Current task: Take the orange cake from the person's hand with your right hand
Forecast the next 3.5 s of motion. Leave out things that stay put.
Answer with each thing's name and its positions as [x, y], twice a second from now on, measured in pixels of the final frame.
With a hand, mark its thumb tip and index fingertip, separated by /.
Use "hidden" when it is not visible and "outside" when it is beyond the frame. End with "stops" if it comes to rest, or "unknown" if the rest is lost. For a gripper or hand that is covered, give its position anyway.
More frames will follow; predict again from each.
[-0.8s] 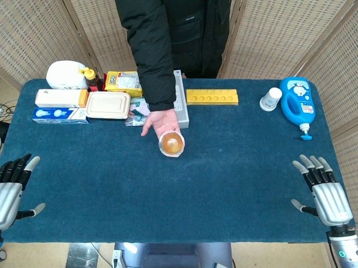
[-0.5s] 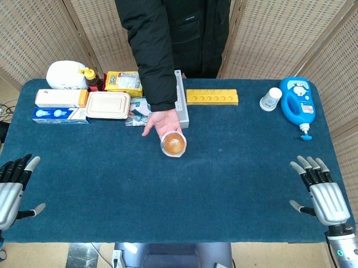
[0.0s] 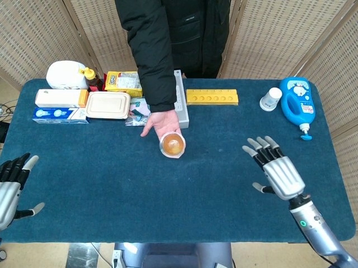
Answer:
orange cake in clear cup: [172, 145] [173, 145] [176, 145] [174, 144] [190, 145] [216, 154] [217, 162] [217, 162]
left robot hand: [44, 204]/[37, 156] [41, 200]/[33, 153] [39, 199]/[30, 151] [40, 198]/[31, 151] [41, 198]/[32, 151] [42, 202]/[34, 154] [42, 202]/[35, 154] [43, 203]/[37, 155]
right robot hand: [253, 184]/[243, 147] [201, 170]/[183, 135] [180, 162]/[164, 130] [177, 156]/[166, 132] [192, 157]/[181, 132] [219, 165]/[210, 143] [223, 174]/[210, 147] [256, 186]/[247, 151]

